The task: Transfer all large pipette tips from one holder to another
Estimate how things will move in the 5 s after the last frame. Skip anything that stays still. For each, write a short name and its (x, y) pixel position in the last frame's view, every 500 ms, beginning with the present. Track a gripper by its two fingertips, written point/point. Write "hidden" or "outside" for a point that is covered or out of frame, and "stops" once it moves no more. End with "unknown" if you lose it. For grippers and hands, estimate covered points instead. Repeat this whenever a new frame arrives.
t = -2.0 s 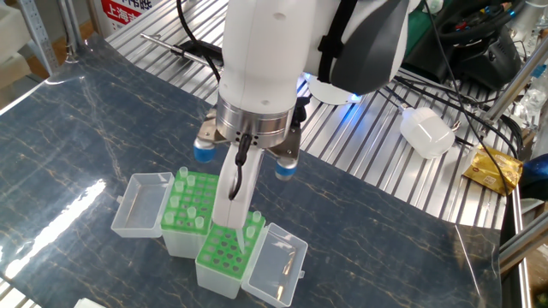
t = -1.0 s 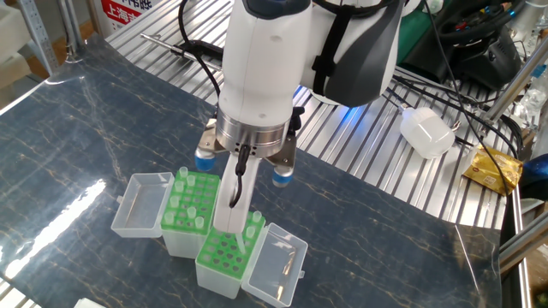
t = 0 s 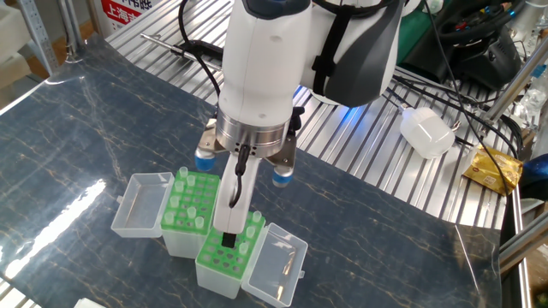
gripper: (236, 221)/(236, 223) (237, 203)/(227, 243) (229, 201)/(219, 241) (225, 198)/(214, 239) (218, 198)/(205, 239) (212, 201)/(199, 241) (209, 206)/(196, 246) stops

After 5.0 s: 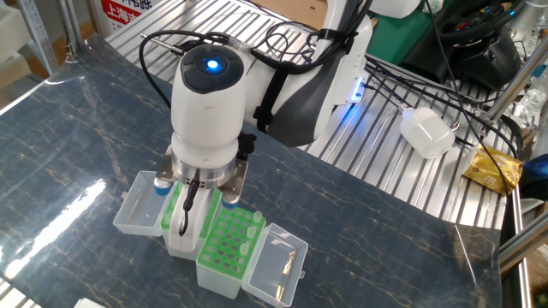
gripper: (206, 207)/(194, 246) (200, 225)/(199, 227) (202, 216)/(201, 218) (202, 212)/(202, 214) (204, 206)/(203, 208) (204, 200)/(204, 202) (205, 193)/(205, 195) (207, 183)/(207, 183) stops

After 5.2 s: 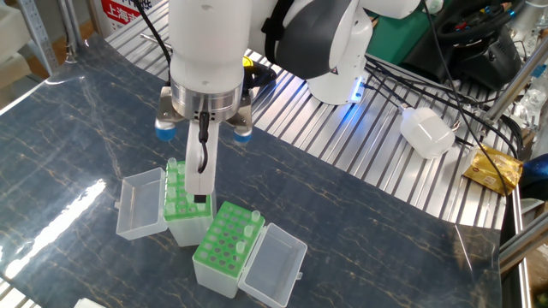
gripper: (206, 182)/(206, 182) (205, 170)/(203, 194) (207, 166)/(203, 205) (211, 173)/(204, 210) (212, 180)/(204, 217) (210, 184)/(202, 221) (210, 187)/(202, 224) (208, 190)/(200, 228) stops

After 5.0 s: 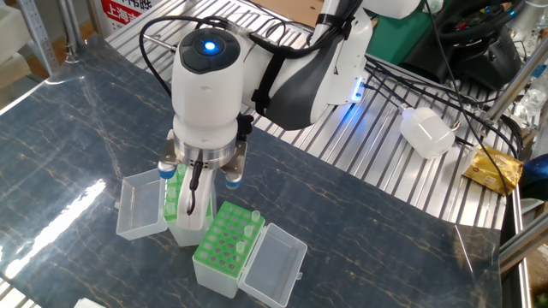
clear large pipette tip: hidden hidden hidden hidden hidden (206, 205) (205, 198) (204, 195) (202, 193) (200, 190) (198, 188)
gripper: (207, 190)/(199, 228) (207, 190)/(199, 228) (207, 190)/(199, 228) (203, 203)/(203, 206) (204, 189)/(203, 192) (205, 187)/(204, 190) (204, 180)/(203, 183) (203, 177)/(202, 179) (200, 169)/(200, 172) (199, 167)/(198, 170) (194, 166)/(193, 169)

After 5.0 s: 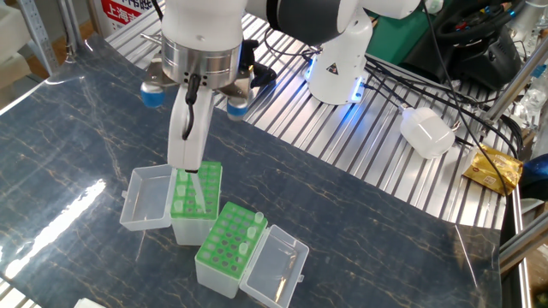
clear large pipette tip: (198, 188) (198, 188) (199, 188) (202, 188) (209, 194) (221, 212) (227, 226) (230, 234) (229, 242) (228, 251) (228, 256)
gripper: (194, 166)/(193, 169) (194, 166)/(193, 169) (194, 166)/(193, 168) (195, 165)/(195, 168) (206, 172)/(205, 175) (217, 188)/(216, 191) (226, 204)/(226, 207) (232, 216)/(231, 219) (231, 223)/(230, 226) (229, 227)/(228, 230) (225, 232)/(224, 235)

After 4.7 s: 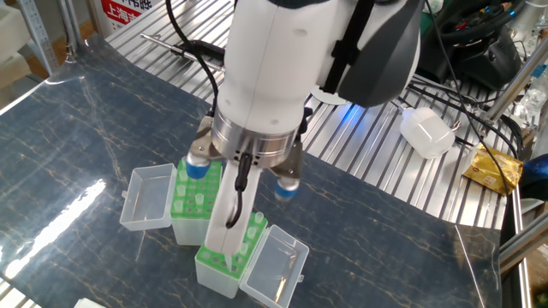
clear large pipette tip: (228, 254) (228, 258) (229, 259) (230, 256) (231, 256) (232, 259) (230, 260) (230, 263) (230, 265) (230, 268) (230, 270)

